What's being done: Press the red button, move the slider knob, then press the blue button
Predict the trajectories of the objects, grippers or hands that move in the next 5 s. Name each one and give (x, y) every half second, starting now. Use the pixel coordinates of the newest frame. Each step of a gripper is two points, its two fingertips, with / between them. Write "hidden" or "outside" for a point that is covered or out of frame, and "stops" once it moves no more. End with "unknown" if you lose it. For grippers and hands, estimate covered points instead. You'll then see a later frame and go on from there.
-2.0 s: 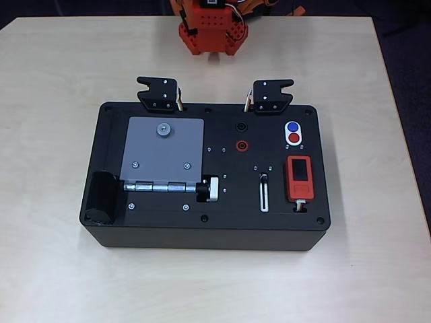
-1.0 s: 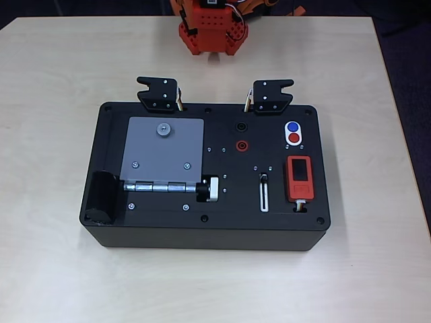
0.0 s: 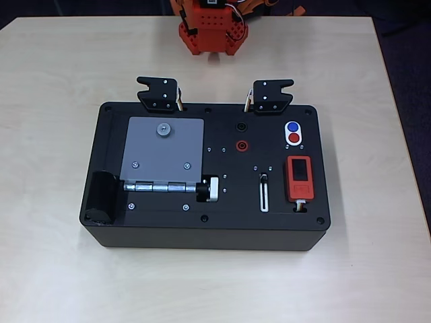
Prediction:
gripper: outside outside outside outside (259, 14)/(228, 22) (277, 59)/(236, 67) (280, 49)/(167, 71) (266, 78)/(152, 89) (276, 93)/(168, 100) (282, 107)/(178, 112) (296, 116)/(192, 121)

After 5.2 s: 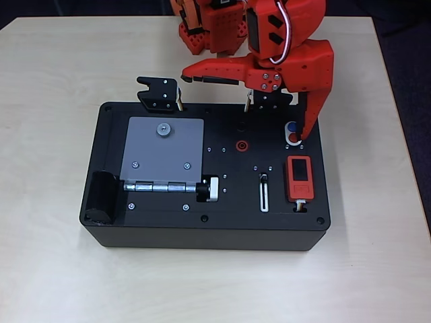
gripper: (303, 114)/(199, 120) (301, 110)/(199, 116) (299, 111)/(198, 116) (298, 112)/(198, 117) (298, 113)/(198, 118) (298, 114)/(199, 119) (300, 115)/(202, 120) (300, 113)/(201, 118) (303, 114)/(200, 126) (288, 136)/(212, 141) (273, 140)/(270, 140)

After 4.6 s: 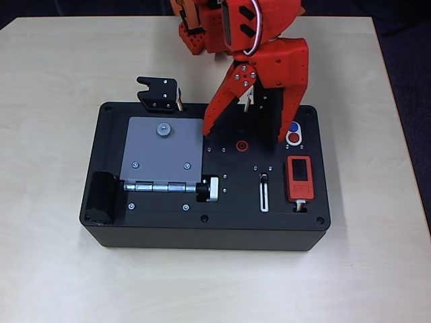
black slider knob: (264, 178) (264, 178) (264, 178) (264, 178) (264, 178) (264, 178) (264, 183) (264, 189) (265, 195) (265, 200) (265, 204)
gripper: (282, 138)/(221, 142) (268, 140)/(267, 140) (262, 149)/(261, 149) (265, 157)/(265, 157) (270, 162)/(270, 162) (270, 168)/(270, 168) (272, 173)/(272, 173) (269, 179)/(269, 179) (269, 190)/(269, 190) (267, 197)/(267, 197) (265, 202)/(265, 202)

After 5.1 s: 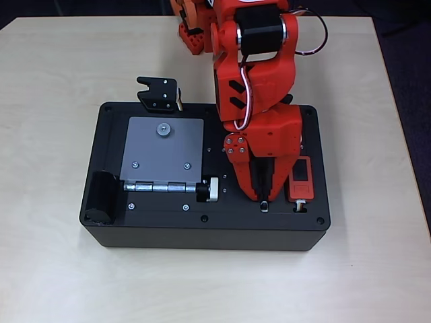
gripper: (265, 202)/(265, 202) (267, 200)/(267, 200) (279, 181)/(279, 181) (291, 135)/(285, 135) (306, 118)/(211, 131) (306, 96)/(193, 110) (303, 103)/(209, 114) (309, 73)/(199, 87) (294, 71)/(193, 79) (289, 92)/(188, 98) (295, 98)/(194, 105)

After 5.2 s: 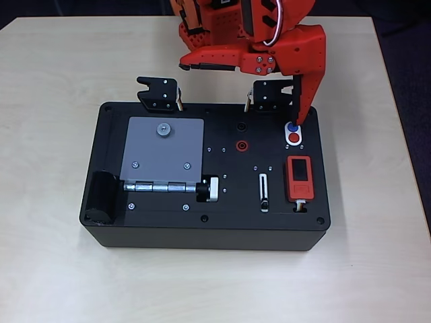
gripper: (297, 99)/(196, 106) (298, 100)/(199, 107) (298, 99)/(199, 106) (298, 101)/(199, 109) (296, 103)/(198, 110) (295, 104)/(198, 112) (295, 104)/(198, 112) (294, 100)/(197, 109) (294, 106)/(206, 116) (305, 101)/(303, 101) (305, 54)/(304, 54)

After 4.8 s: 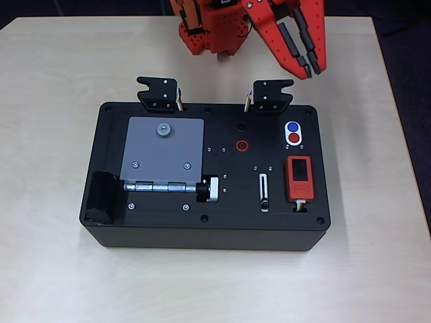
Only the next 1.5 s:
gripper: (317, 77)/(317, 77) (290, 36)/(290, 36) (254, 49)/(253, 49) (244, 50)/(244, 50)

